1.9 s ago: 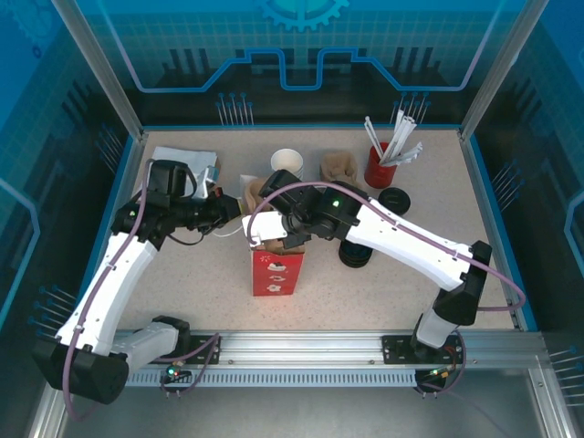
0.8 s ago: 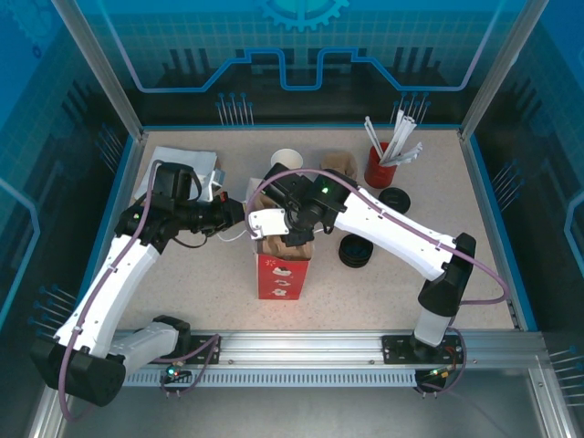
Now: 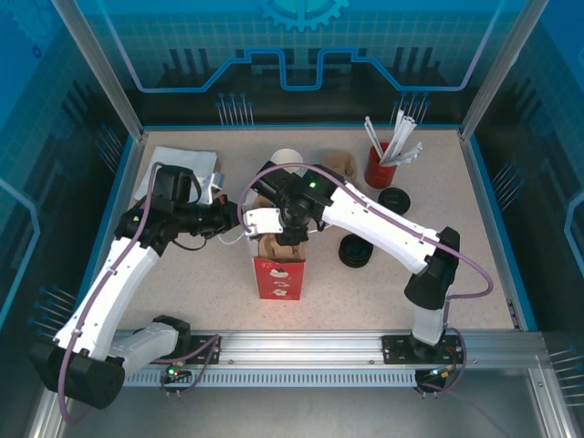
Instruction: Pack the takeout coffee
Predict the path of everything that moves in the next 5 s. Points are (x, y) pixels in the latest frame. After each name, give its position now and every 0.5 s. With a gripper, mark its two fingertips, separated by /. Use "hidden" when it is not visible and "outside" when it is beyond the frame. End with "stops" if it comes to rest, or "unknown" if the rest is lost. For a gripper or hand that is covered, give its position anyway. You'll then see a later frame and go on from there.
brown pulp cup carrier: (278, 228) (280, 228) (281, 228) (282, 228) (283, 227) (285, 227) (286, 227) (287, 230) (288, 233) stops
robot's left gripper: (247, 218)/(247, 217) (247, 219)/(247, 219) (246, 220)/(247, 219) (247, 219)/(247, 219) (247, 218)/(247, 218) (248, 218)/(248, 218) (248, 219)/(248, 219) (248, 221)/(249, 221) (249, 215)/(249, 215) (249, 216)/(249, 216) (240, 207)/(247, 204)
robot's right gripper: (284, 238)/(283, 231) (287, 239)/(286, 232) (288, 241)/(287, 235) (284, 234)/(283, 228) (286, 231)/(285, 225) (288, 226)/(288, 220) (290, 229)/(291, 223) (294, 236)/(294, 230) (296, 240)/(296, 234) stops

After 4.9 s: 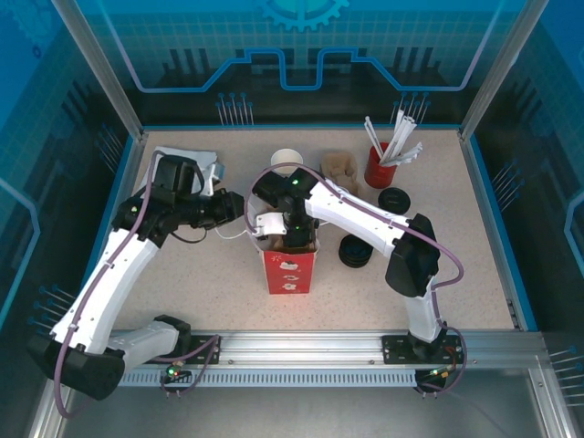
robot's right gripper: (297, 243)/(296, 237) (297, 242)/(297, 236) (297, 242)/(297, 237) (299, 241)/(298, 236) (298, 242)/(298, 237) (297, 243)/(297, 238) (298, 245)/(297, 240) (302, 249)/(302, 244) (304, 254)/(304, 249) (303, 258)/(302, 249) (297, 253)/(297, 235)

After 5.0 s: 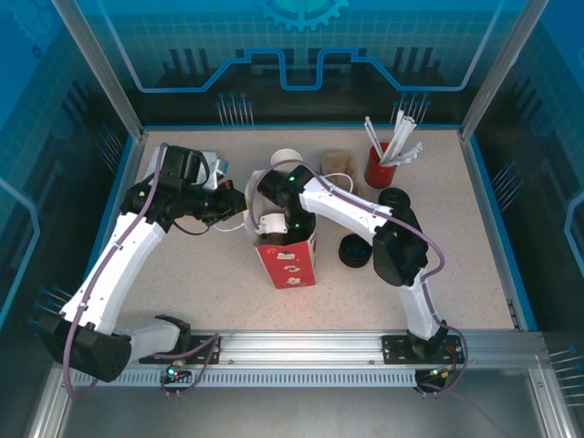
red paper bag with white handles: (283, 229) (284, 232) (283, 235) (282, 236) (282, 236) (282, 235) (277, 224) (265, 225) (272, 226) (278, 222) (276, 220)
brown pulp cup carrier: hidden (291, 249) (290, 250) (289, 252) (288, 252) (288, 251) (282, 237) (269, 232) (274, 233) (279, 235) (277, 237)
robot's left gripper: (248, 207)/(248, 207) (249, 208)/(249, 208) (252, 212)/(252, 212) (242, 198)/(251, 194) (255, 177)/(274, 181) (263, 183)/(272, 187) (255, 173)/(255, 173) (238, 180)/(238, 180) (242, 181)/(242, 181) (240, 186)/(248, 185) (219, 178)/(245, 181)
robot's right gripper: (297, 253)/(297, 235) (286, 242)/(287, 216) (278, 201)/(287, 171) (314, 169)/(342, 143) (352, 174)/(387, 156) (365, 178)/(401, 162) (367, 182)/(404, 168) (376, 208)/(411, 205) (382, 216)/(417, 218) (380, 218)/(415, 221) (380, 220)/(415, 221)

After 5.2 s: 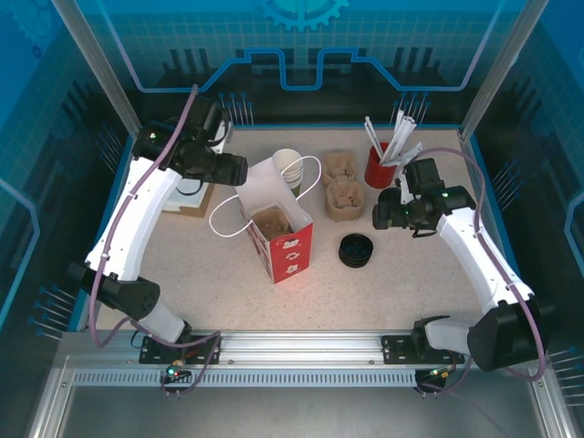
green coffee cup with black lid: (392, 207) (392, 207) (392, 207) (392, 207) (392, 207) (392, 207) (393, 207) (393, 206) (395, 207) (399, 207) (404, 206)
robot's left gripper: (209, 171)/(238, 175) (223, 168)/(249, 178) (238, 170)/(254, 178) (244, 179)/(248, 180) (246, 184)/(258, 188) (232, 169)/(257, 176) (218, 191)/(247, 196) (210, 210)/(242, 212) (210, 209)/(242, 212) (210, 207)/(242, 209) (214, 202)/(245, 200)
robot's right gripper: (380, 220)/(415, 219) (380, 220)/(414, 218) (379, 220)/(413, 218) (384, 218)/(418, 218) (381, 211)/(414, 212) (380, 205)/(412, 206) (378, 202)/(410, 203) (377, 204)/(408, 204) (380, 205)/(407, 205) (389, 202)/(418, 202) (389, 203)/(422, 203)

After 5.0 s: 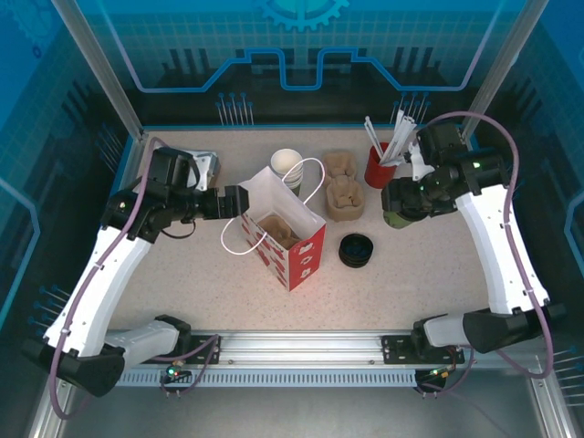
green coffee cup with black lid: (404, 206) (352, 187) (308, 206) (292, 213) (284, 219) (283, 225) (286, 228) (288, 230) (290, 231) (292, 233) (294, 235)
robot's left gripper: (214, 203)/(245, 200) (221, 201)/(250, 194) (226, 203)/(253, 195) (231, 204)/(256, 195) (234, 209)/(252, 203) stops
robot's right gripper: (390, 204)/(423, 203) (343, 184)/(376, 177) (296, 205)/(328, 195) (276, 211)/(307, 200) (268, 219)/(298, 206) (264, 229)/(293, 215) (266, 232)/(295, 218) (275, 232)/(303, 217) (278, 237)/(304, 221) (280, 242)/(305, 226) (281, 242)/(306, 225)

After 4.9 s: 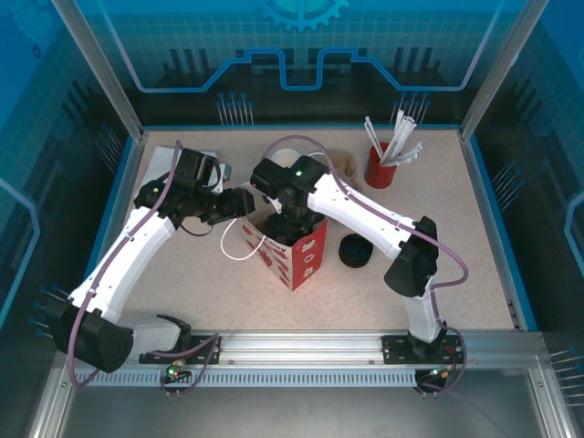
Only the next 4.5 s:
red paper bag with white handles: (283, 228) (285, 227) (286, 227) (287, 226) (288, 225) (289, 225) (291, 224) stops
robot's right gripper: (281, 242)/(306, 225) (283, 242)/(307, 225) (285, 244)/(308, 227) (287, 245)/(310, 228) (288, 246)/(310, 229) (289, 248)/(311, 230) (292, 249)/(313, 231) stops

